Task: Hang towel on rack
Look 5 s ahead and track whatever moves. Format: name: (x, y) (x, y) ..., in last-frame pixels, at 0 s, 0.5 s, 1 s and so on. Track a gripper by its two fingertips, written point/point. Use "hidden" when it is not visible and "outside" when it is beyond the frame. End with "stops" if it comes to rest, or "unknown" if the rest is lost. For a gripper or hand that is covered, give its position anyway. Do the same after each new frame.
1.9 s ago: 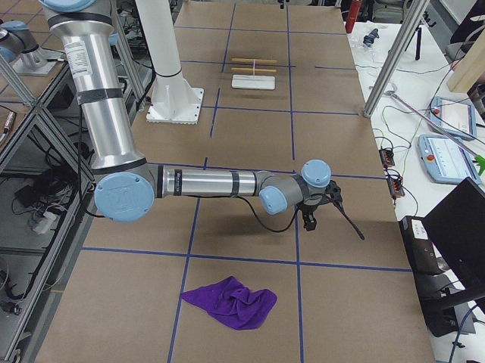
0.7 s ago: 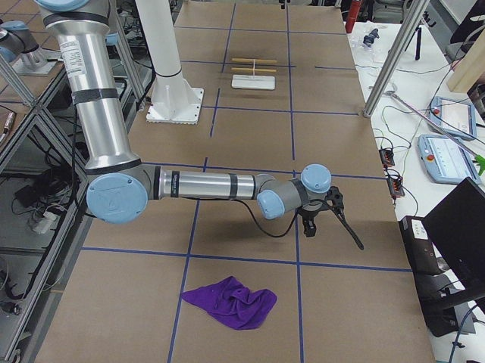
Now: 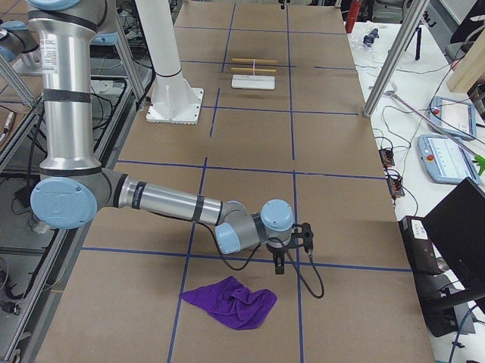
purple towel: (232, 302) (232, 302) (232, 302) (232, 302) (239, 272) (257, 201) (277, 123) (272, 102) (268, 81) stops
left gripper: (280, 275)/(280, 271) (230, 311)/(232, 308) (229, 314)/(231, 311) (233, 313)/(235, 310) (240, 274)/(242, 271) (262, 190)/(261, 188) (287, 103)/(284, 101) (283, 81)/(281, 80) (280, 60)/(277, 59) stops
right gripper: (281, 8)/(283, 8) (281, 8)/(283, 8) (281, 8)/(283, 8) (281, 8)/(283, 8) (283, 8)/(285, 8) (286, 17)/(288, 16) (287, 32)/(291, 31) (286, 44)/(290, 43) (286, 56)/(289, 55) (283, 55)/(285, 54) (278, 54)/(280, 53)

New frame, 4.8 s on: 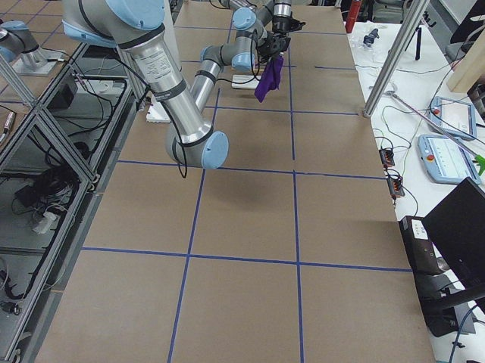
purple towel: (268, 78) (265, 80) (261, 83) (258, 79) (256, 69) (254, 67) (254, 70) stops
left gripper: (279, 57)/(277, 55) (272, 66)/(269, 64) (264, 75)/(261, 73) (263, 85)/(258, 83) (267, 95)/(260, 93) (270, 101)/(263, 100) (272, 105)/(265, 103) (274, 110)/(268, 108) (275, 132)/(269, 130) (283, 168)/(279, 166) (292, 205)/(291, 202)
right gripper: (280, 54)/(283, 54) (272, 52)/(274, 52) (263, 50)/(266, 49) (258, 44)/(260, 44) (255, 35)/(257, 35) (254, 33)/(256, 33) (253, 37)/(256, 37) (254, 40)/(256, 40) (261, 35)/(263, 35) (267, 24)/(270, 24) (274, 12)/(276, 12)

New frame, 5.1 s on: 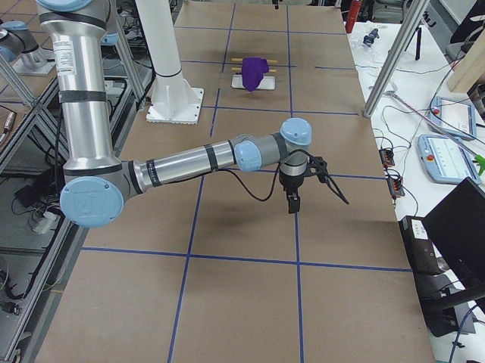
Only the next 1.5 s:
left gripper: (294, 213)/(293, 210) (292, 221)/(291, 218) (290, 229)/(289, 226) (288, 234)/(288, 231)

